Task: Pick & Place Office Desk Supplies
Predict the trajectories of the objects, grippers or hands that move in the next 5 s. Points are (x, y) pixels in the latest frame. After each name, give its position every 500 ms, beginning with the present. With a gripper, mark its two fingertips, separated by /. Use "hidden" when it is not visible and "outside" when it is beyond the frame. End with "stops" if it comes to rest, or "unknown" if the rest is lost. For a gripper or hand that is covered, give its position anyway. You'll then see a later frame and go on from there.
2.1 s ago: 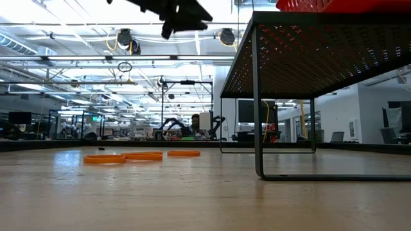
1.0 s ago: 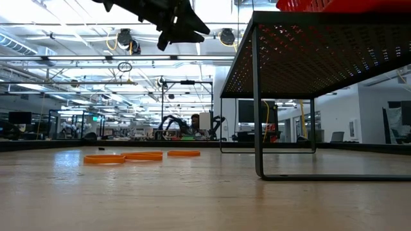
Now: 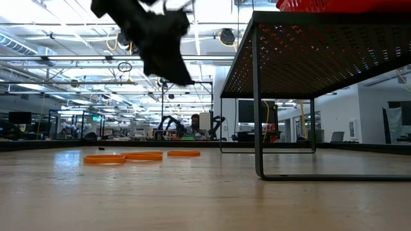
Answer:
orange rubber wristband: (184, 153) (185, 153) (186, 153) (186, 153) (184, 153) (183, 153) (180, 151) (192, 97) (212, 41) (229, 7) hidden
robot's left gripper: (188, 83)/(192, 78) (175, 152)/(180, 153) (175, 161)/(177, 162) (178, 150)/(178, 150) (182, 116)/(183, 116) (170, 160)/(178, 160) (171, 167)/(171, 167) (186, 96)/(186, 96) (217, 15)/(217, 15) (238, 7)/(238, 7) (238, 16)/(238, 16)
robot's right gripper: (275, 47)/(277, 55) (274, 47)/(276, 55) (274, 47)/(276, 54) (274, 47)/(276, 54) (274, 46)/(276, 54) (274, 46)/(276, 54) (274, 46)/(276, 54) (274, 46)/(276, 54) (264, 31)/(265, 43) (242, 18)/(241, 34) (238, 17)/(235, 34)

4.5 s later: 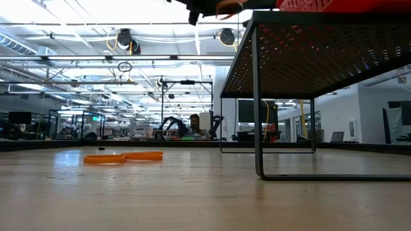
robot's left gripper: (238, 7)/(238, 7) (238, 16)/(238, 16) (237, 15)/(238, 14) outside (217, 1)/outside (217, 2)/outside (216, 3)/outside (208, 21)/(214, 9) (147, 111)/(156, 106) (144, 139)/(153, 135) (135, 165)/(144, 168)
robot's right gripper: (242, 18)/(241, 34) (238, 17)/(235, 34) (238, 31)/(238, 32) (253, 31)/(253, 31) (269, 46)/(269, 47) (273, 49)/(272, 59) (274, 53)/(275, 63) (274, 50)/(274, 60) (274, 50)/(274, 60) (274, 50)/(274, 59) (275, 56)/(274, 64)

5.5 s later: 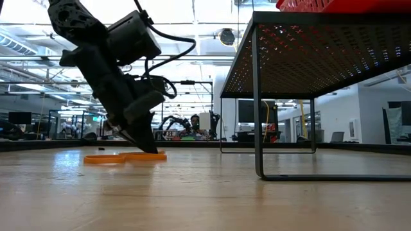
orange rubber wristband: (143, 154) (175, 82) (208, 10) (211, 3) (221, 13) (221, 12) (221, 11) (225, 10) hidden hidden hidden
robot's left gripper: (142, 167)/(142, 167) (181, 81)/(181, 81) (213, 2)/(213, 2) outside (224, 1)/(225, 1) outside outside outside (206, 20)/(215, 6) (205, 25)/(214, 12) (205, 26)/(213, 13)
robot's right gripper: (273, 53)/(273, 62) (269, 45)/(268, 54) (260, 32)/(260, 43) (240, 30)/(240, 42) (218, 11)/(216, 25) (215, 14)/(214, 25) (214, 20)/(214, 20) (216, 25)/(216, 25) (253, 32)/(253, 32) (270, 50)/(270, 50) (270, 47)/(270, 53)

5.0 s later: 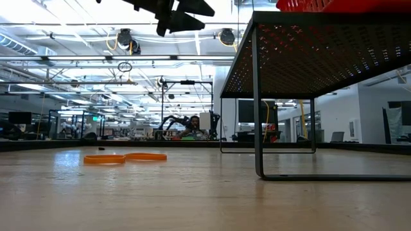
orange rubber wristband: (146, 157) (146, 157) (146, 157) (146, 157) (149, 151) (172, 110) (192, 38) (204, 7) (210, 3) hidden hidden
robot's left gripper: (205, 26)/(213, 13) (176, 78)/(180, 69) (147, 125)/(149, 120) (141, 166)/(142, 169) (139, 173)/(139, 173) (170, 102)/(170, 102) (196, 30)/(196, 30) (205, 0)/(205, 0) outside outside outside
robot's right gripper: (270, 47)/(270, 53) (270, 46)/(269, 54) (270, 46)/(269, 53) (269, 46)/(269, 53) (270, 46)/(269, 53) (268, 42)/(267, 49) (255, 25)/(256, 35) (229, 8)/(225, 28) (213, 6)/(209, 30) outside/(203, 21) (208, 3)/(204, 17)

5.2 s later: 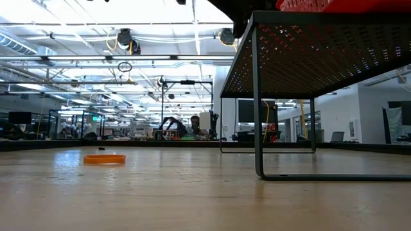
orange rubber wristband: hidden (216, 2) (248, 13) hidden hidden hidden hidden hidden hidden hidden hidden
orange rubber wristband: (105, 159) (105, 159) (105, 159) (105, 159) (105, 159) (105, 159) (105, 159) (105, 159) (107, 158) (110, 157) (122, 153)
robot's left gripper: outside outside outside (202, 10)/(210, 3) (201, 22)/(209, 15) (200, 24)/(209, 17) (200, 28)/(209, 20) (190, 54)/(196, 48) (140, 131)/(131, 129) (122, 170)/(110, 175) (129, 168)/(129, 169)
robot's right gripper: (208, 2)/(205, 9) (208, 4)/(208, 4) (224, 13)/(224, 13) (258, 42)/(258, 42) (269, 57)/(268, 61) (272, 46)/(271, 57) (275, 57)/(274, 65) (275, 49)/(274, 58) (273, 47)/(272, 56) stops

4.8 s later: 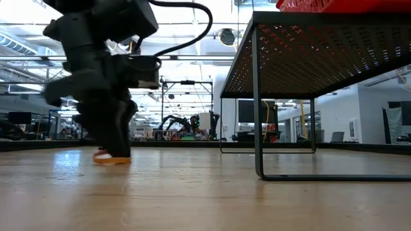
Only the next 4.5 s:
orange rubber wristband: (112, 157) (138, 148) (153, 153) (153, 153) (150, 151) (153, 153) (153, 153) (154, 153) (156, 151) (157, 142)
robot's left gripper: (125, 169)/(120, 172) (139, 151)/(138, 152) (147, 137)/(148, 140) (150, 148)/(149, 152) (149, 162)/(149, 162) (179, 113)/(179, 113) (156, 105)/(158, 104) (147, 151)/(152, 154) (145, 168)/(146, 168) (170, 116)/(170, 116)
robot's right gripper: (273, 47)/(272, 56) (273, 48)/(272, 56) (277, 59)/(275, 66) (276, 59)/(274, 66) (274, 57)/(272, 64) (265, 47)/(265, 55) (261, 41)/(261, 50) (261, 41)/(261, 50) (261, 42)/(261, 51) (261, 45)/(261, 54)

